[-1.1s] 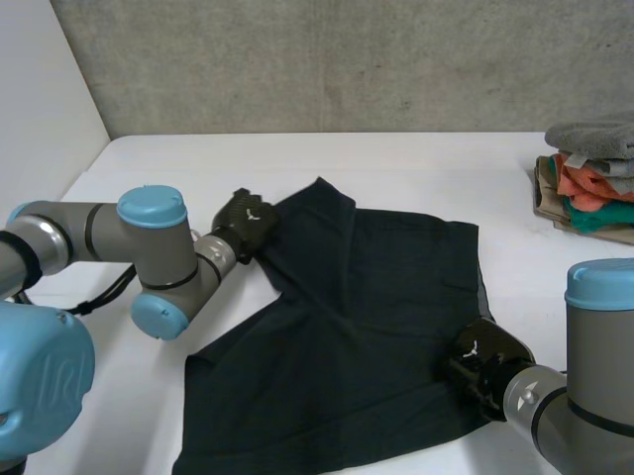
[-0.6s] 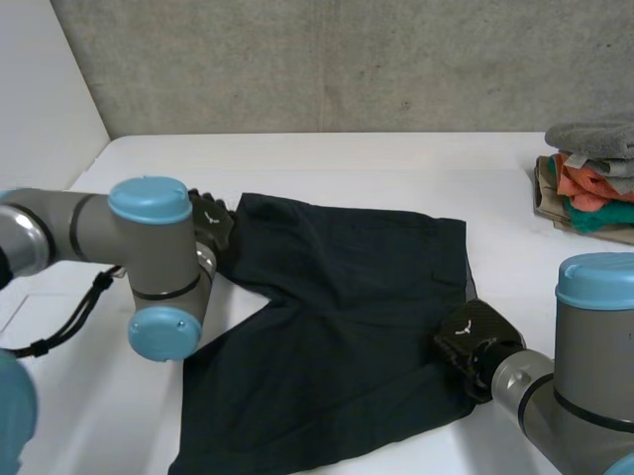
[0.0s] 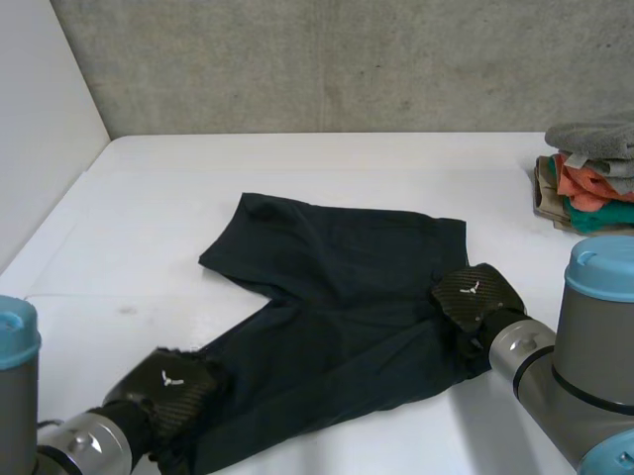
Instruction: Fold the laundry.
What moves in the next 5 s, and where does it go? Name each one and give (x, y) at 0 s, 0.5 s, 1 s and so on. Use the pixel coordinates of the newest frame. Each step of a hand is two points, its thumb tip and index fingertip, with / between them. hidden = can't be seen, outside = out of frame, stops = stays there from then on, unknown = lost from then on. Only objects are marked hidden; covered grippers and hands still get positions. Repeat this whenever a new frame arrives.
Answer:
dark shorts: (325, 325) (341, 351) (357, 307) (368, 278) (369, 284) (369, 292) (369, 301) (372, 311) (374, 318) (369, 317) (362, 289)
left robot hand: (220, 394)/(212, 368) (228, 441)/(215, 409) (271, 270)/(272, 243) (281, 203)/(300, 140) (271, 213)/(295, 122) (260, 222)/(283, 122) (249, 231)/(271, 122) (292, 266)/(304, 204) (328, 284)/(333, 251) (362, 251)/(413, 165) (381, 242)/(461, 134)
right robot hand: (454, 329)/(434, 297) (490, 395)/(475, 369) (465, 282)/(453, 256) (471, 248)/(449, 212) (445, 283)/(415, 241) (373, 309)/(343, 268) (302, 334)/(271, 295) (368, 331)/(342, 273) (428, 319)/(401, 243) (416, 325)/(387, 254) (388, 296)/(366, 243)

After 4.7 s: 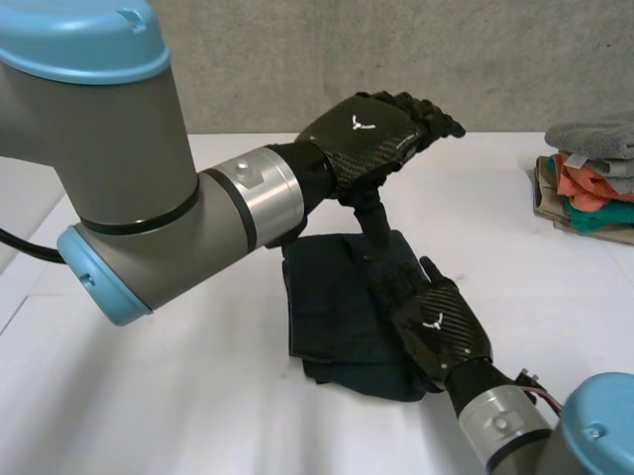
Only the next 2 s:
dark shorts: (367, 317) (359, 271) (555, 40) (629, 137) (622, 139)
left robot hand: (382, 243)/(462, 133) (380, 241)/(461, 136) (369, 121)/(396, 0) (374, 165)/(445, 22) (413, 182)/(496, 29)
right robot hand: (398, 341)/(374, 277) (381, 265)/(360, 220) outside outside outside

